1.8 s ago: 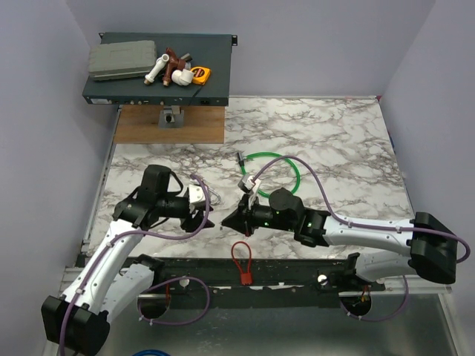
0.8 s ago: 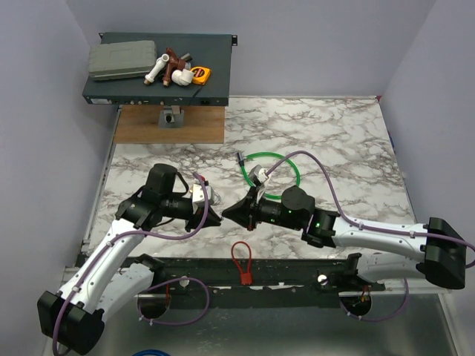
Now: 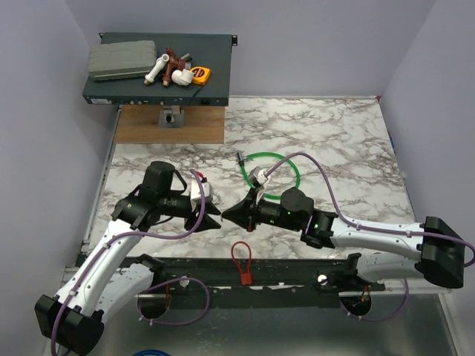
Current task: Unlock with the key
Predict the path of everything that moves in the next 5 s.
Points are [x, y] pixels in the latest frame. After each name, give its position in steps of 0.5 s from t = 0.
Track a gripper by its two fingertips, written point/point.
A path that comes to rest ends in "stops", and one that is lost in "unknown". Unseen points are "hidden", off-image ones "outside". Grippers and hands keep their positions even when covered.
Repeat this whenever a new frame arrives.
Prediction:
robot's right gripper: [222, 213]/[222, 213] [222, 214]/[222, 214] [222, 217]/[226, 210] [228, 225]/[232, 214] [227, 222]/[228, 218] [227, 223]/[227, 223] [230, 222]/[230, 222] [225, 222]/[225, 222] [223, 219]/[223, 219] [225, 219]/[225, 219] [228, 220]/[228, 218]

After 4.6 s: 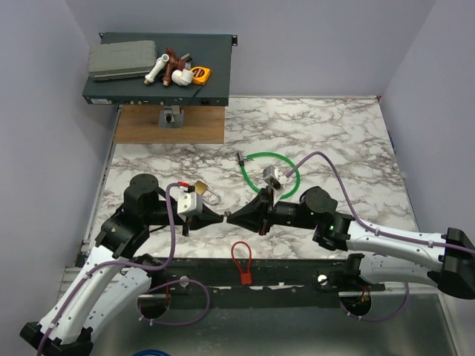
small metal key: [226, 214] [223, 216] [222, 219] [221, 224] stops
robot's right gripper: [227, 218]/[227, 218] [228, 224]/[229, 216] [228, 208]/[231, 195] [229, 222]/[231, 211] [222, 225]/[223, 215] [224, 227]/[224, 222] [223, 226]/[223, 226] stops

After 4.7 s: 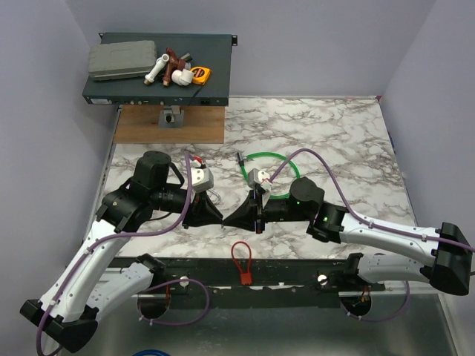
red cable padlock: [243, 265] [243, 265] [243, 265] [243, 265] [243, 265] [243, 265] [243, 265] [243, 265] [243, 265] [243, 260] [245, 247]
small metal key: [223, 225] [222, 225] [222, 224] [222, 224] [223, 224] [233, 219] [250, 209] [262, 204] [268, 203] [272, 202] [275, 203]
robot's left gripper: [223, 218]/[224, 221] [224, 219]/[224, 220] [223, 219]/[224, 220] [224, 219]/[224, 220] [224, 219]/[224, 220] [221, 202]/[224, 224] [227, 222]/[220, 248] [239, 250]/[222, 269] [258, 255]/[236, 266] [258, 264]/[238, 269] [250, 267]/[244, 268]
robot's right gripper: [223, 222]/[223, 222] [223, 223]/[223, 220] [221, 226]/[221, 219] [221, 223]/[221, 220] [222, 221]/[222, 221] [232, 221]/[232, 221] [254, 212]/[254, 212] [264, 201]/[264, 201] [271, 198]/[271, 198] [275, 199]/[275, 199] [275, 199]/[275, 199]

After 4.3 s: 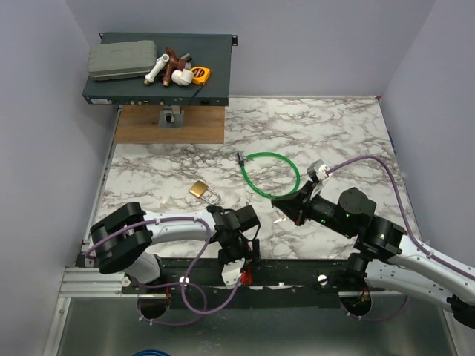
red cable padlock: [243, 265] [244, 251] [246, 238] [247, 224] [249, 211] [250, 198] [251, 204] [248, 208] [232, 218] [215, 228] [201, 236]
small metal key: [272, 202] [274, 203] [277, 204] [279, 204] [282, 205] [284, 206] [284, 204] [280, 201] [270, 198] [263, 196] hidden
robot's left gripper: [259, 261]/[237, 268] [255, 265]/[239, 268] [245, 260]/[244, 261] [234, 218]/[234, 219] [240, 206]/[240, 207] [249, 202]/[249, 203] [250, 207]/[250, 208] [247, 211]/[246, 212] [238, 224]/[238, 225] [209, 239]/[209, 239] [200, 237]/[200, 237]
robot's right gripper: [273, 199]/[273, 199] [275, 199]/[275, 199] [275, 199]/[275, 199] [275, 200]/[275, 200] [286, 204]/[286, 204] [285, 206]/[285, 206] [284, 204]/[284, 204] [280, 200]/[280, 200] [274, 193]/[274, 193] [261, 199]/[261, 199] [253, 224]/[253, 224]

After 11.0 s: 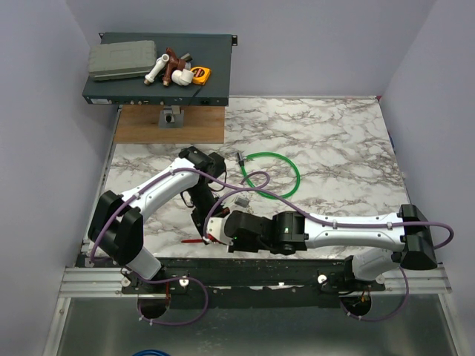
red cable padlock: [206, 240] [206, 240] [206, 240] [207, 239] [208, 234] [207, 227] [210, 221] [208, 199] [201, 173] stops
robot's left gripper: [209, 244]/[209, 244] [209, 244]/[209, 244] [209, 244]/[209, 244] [210, 243]/[210, 243] [214, 236]/[215, 237] [215, 230]/[215, 231] [215, 222]/[215, 223] [217, 211]/[217, 212] [200, 172]/[201, 173] [199, 175]/[200, 176] [200, 177]/[201, 177]
robot's right gripper: [239, 238]/[239, 238] [237, 237]/[237, 237] [236, 239]/[236, 239] [235, 239]/[235, 239] [235, 237]/[235, 237] [233, 227]/[233, 227] [228, 229]/[233, 218] [231, 197]/[249, 175] [238, 177]/[259, 171] [222, 173]/[238, 168] [225, 156]/[237, 152]

